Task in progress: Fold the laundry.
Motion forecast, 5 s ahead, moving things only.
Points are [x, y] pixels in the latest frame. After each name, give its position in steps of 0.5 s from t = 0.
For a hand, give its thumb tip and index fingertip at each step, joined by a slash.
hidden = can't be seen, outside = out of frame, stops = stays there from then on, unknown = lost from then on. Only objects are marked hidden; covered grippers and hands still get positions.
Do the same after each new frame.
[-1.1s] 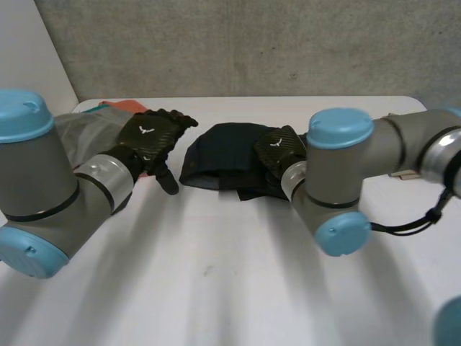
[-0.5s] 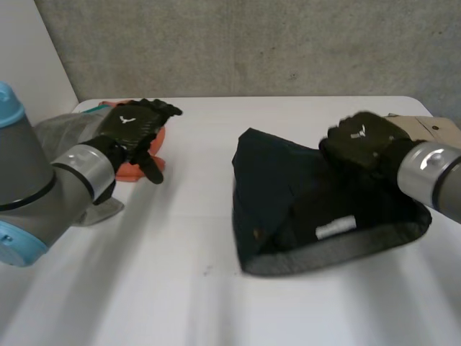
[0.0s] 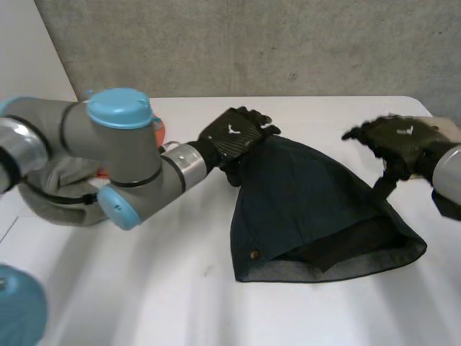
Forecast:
dark navy shorts: [313, 218] [283, 199] [210, 195] [227, 213] [227, 212] [224, 176] [217, 89] [217, 133] [218, 179] [202, 143] [191, 112]
left robot hand: [236, 183]/[279, 131] [237, 156]/[249, 137] [221, 216]/[238, 183] [169, 216]/[202, 136] [146, 202]/[166, 158] [160, 170]/[171, 150] [158, 85]/[162, 64] [144, 164]/[157, 124] [140, 234]/[158, 191] [121, 156]/[135, 129] [78, 45]/[91, 18]
right robot hand: [375, 200]/[343, 138] [325, 165]/[315, 141] [281, 156]/[262, 127] [312, 182]/[274, 132] [296, 179]/[271, 145] [276, 139]/[263, 116] [275, 56]/[262, 28] [286, 150]/[272, 106] [289, 233]/[271, 185] [287, 162]/[267, 127] [297, 56]/[282, 25]

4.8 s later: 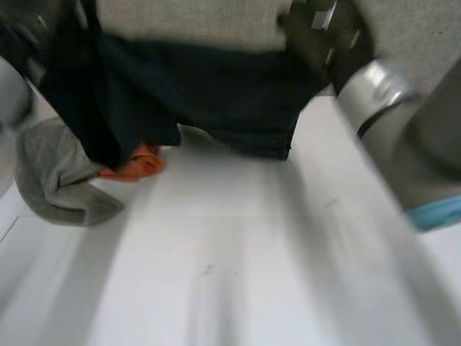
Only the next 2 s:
dark navy shorts: [176, 90] [206, 145] [211, 201] [211, 213] [209, 210]
left robot hand: [78, 45]/[91, 18] outside [145, 146]/[163, 81] [141, 301]/[167, 229] [149, 297]/[167, 258]
right robot hand: [297, 56]/[282, 25] outside [297, 152]/[269, 92] [316, 265]/[282, 215] [311, 257]/[289, 223]

